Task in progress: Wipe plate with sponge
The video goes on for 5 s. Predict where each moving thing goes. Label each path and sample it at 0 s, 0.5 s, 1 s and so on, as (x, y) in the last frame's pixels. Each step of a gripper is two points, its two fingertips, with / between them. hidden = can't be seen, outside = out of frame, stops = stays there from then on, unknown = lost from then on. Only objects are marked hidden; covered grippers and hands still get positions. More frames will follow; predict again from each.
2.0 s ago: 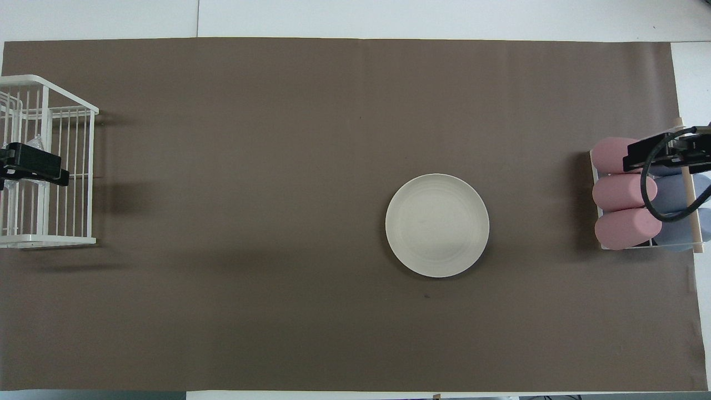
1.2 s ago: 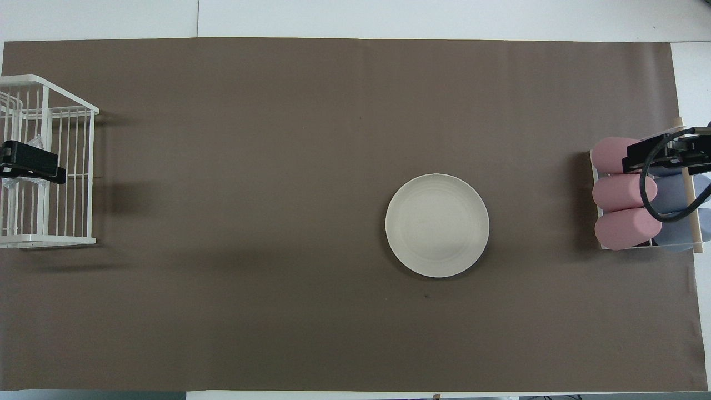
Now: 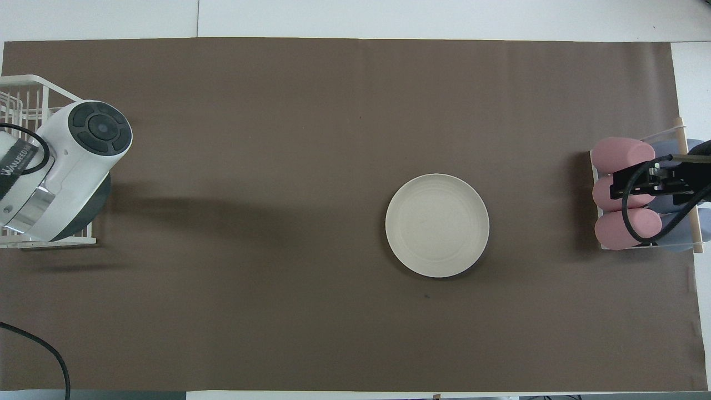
silver mesh sponge: hidden hidden hidden hidden hidden (80, 187) (120, 210) (146, 227) (211, 258) (220, 263) (221, 267)
robot's left gripper: (67, 172)/(5, 170) (63, 166)/(2, 166) (52, 160)/(5, 160) (27, 156)/(24, 156) (26, 153)/(23, 154) (67, 169)/(64, 171) (97, 184)/(96, 187) (155, 225)/(156, 227) (207, 250)/(208, 250) (218, 253)/(219, 254) (219, 257)/(220, 257)
robot's right gripper: (674, 195)/(614, 190) (659, 190)/(594, 179) (619, 139)/(553, 132) (523, 156)/(469, 121) (442, 201)/(408, 146) (388, 232)/(366, 173) (333, 253)/(320, 194) (278, 256)/(272, 194) (248, 292)/(243, 231) (244, 308)/(239, 249) (244, 291)/(242, 260)

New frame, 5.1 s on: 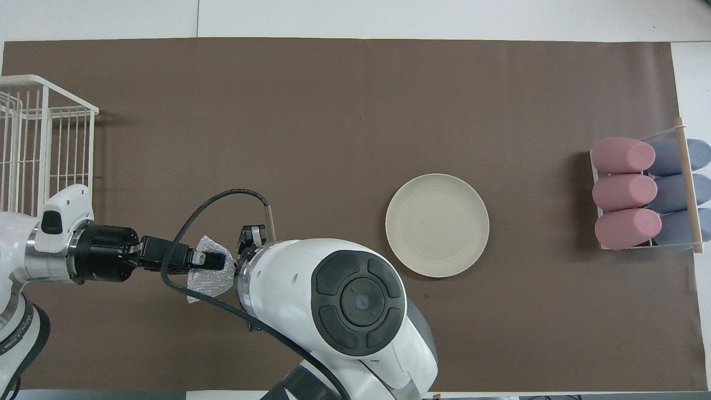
silver mesh sponge: (221, 269) (223, 268) (235, 269) (355, 232) (420, 251) (442, 246) (448, 243) (425, 250) (434, 244) (444, 240) (422, 252)
robot's left gripper: (220, 259)/(221, 260) (220, 260)/(222, 263) (205, 266)/(203, 275) (180, 267)/(160, 274) (167, 248)/(137, 254) (165, 238)/(135, 246) stops
robot's right gripper: (244, 282)/(243, 264) (246, 278)/(246, 270) (291, 252)/(290, 245) (392, 237)/(390, 232) (432, 247)/(430, 242) (445, 248)/(442, 243) (469, 234)/(466, 230) (432, 242)/(429, 238) (438, 237)/(435, 233) (454, 229)/(451, 226) (433, 240)/(430, 236)

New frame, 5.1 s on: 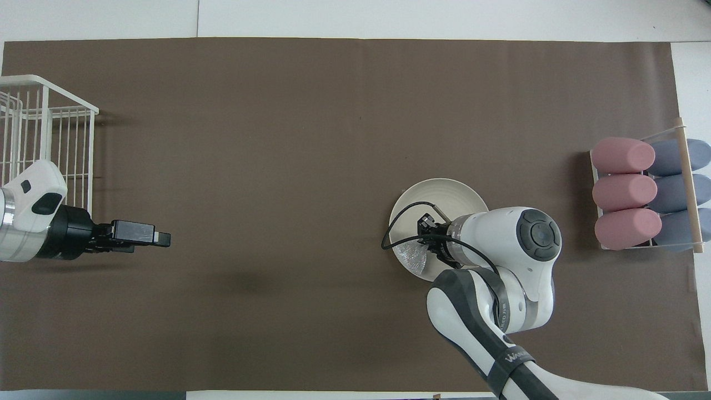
silver mesh sponge: (417, 254) (413, 254) (408, 250) (393, 250) (370, 255) (346, 248) (328, 241) (328, 241) (328, 241) (330, 241) (315, 242)
robot's left gripper: (166, 239)/(132, 246) (166, 239)/(132, 246) (166, 238)/(133, 245) (182, 217)/(167, 235) (199, 210)/(201, 232) (262, 230)/(260, 242) (298, 240)/(291, 245) (321, 245)/(314, 247) (322, 245)/(321, 245) (321, 245)/(320, 246) (302, 250)/(301, 251)
robot's right gripper: (426, 244)/(423, 240) (422, 244)/(419, 240) (406, 227)/(403, 221) (416, 243)/(411, 236) (372, 247)/(369, 239) (348, 241)/(346, 233) (347, 239)/(345, 232) (347, 239)/(345, 231) (347, 239)/(345, 231) (362, 250)/(349, 212) (461, 234)/(419, 188)

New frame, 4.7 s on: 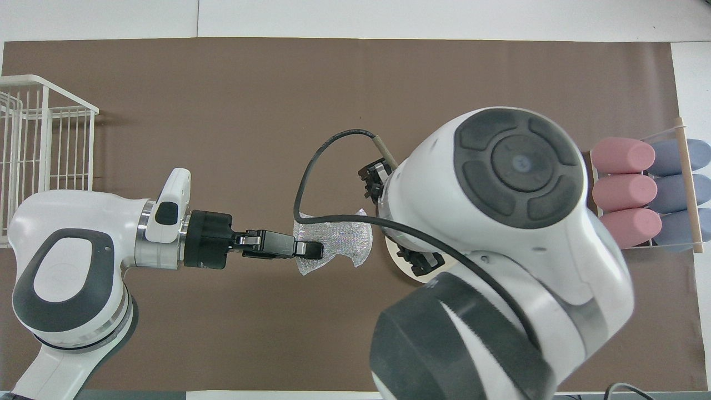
silver mesh sponge: (332, 241) (303, 242) (257, 246) (209, 252) (178, 257) hidden hidden hidden hidden hidden (22, 152)
robot's left gripper: (319, 248)/(318, 248) (280, 249)/(278, 250) (237, 253)/(234, 253) (185, 261)/(181, 262) (123, 259)/(119, 260) (66, 233)/(61, 233) (19, 193)/(14, 192) (17, 158)/(13, 158) (23, 159)/(19, 158) (36, 159)/(16, 155) (58, 161)/(4, 153)
robot's right gripper: (401, 247)/(374, 196) (508, 213)/(456, 178) (575, 193)/(516, 174) (615, 178)/(555, 171) (633, 177)/(573, 174) (652, 183)/(591, 178) (682, 182)/(621, 178) (695, 181)/(634, 178) stops

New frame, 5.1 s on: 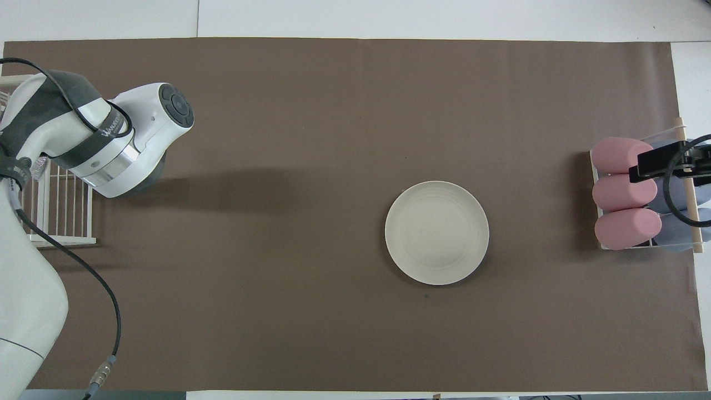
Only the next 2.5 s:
robot's left gripper: (63, 163)/(9, 157) (58, 158)/outside (28, 178)/outside (48, 204)/outside (65, 173)/(7, 181) (63, 199)/(2, 206)

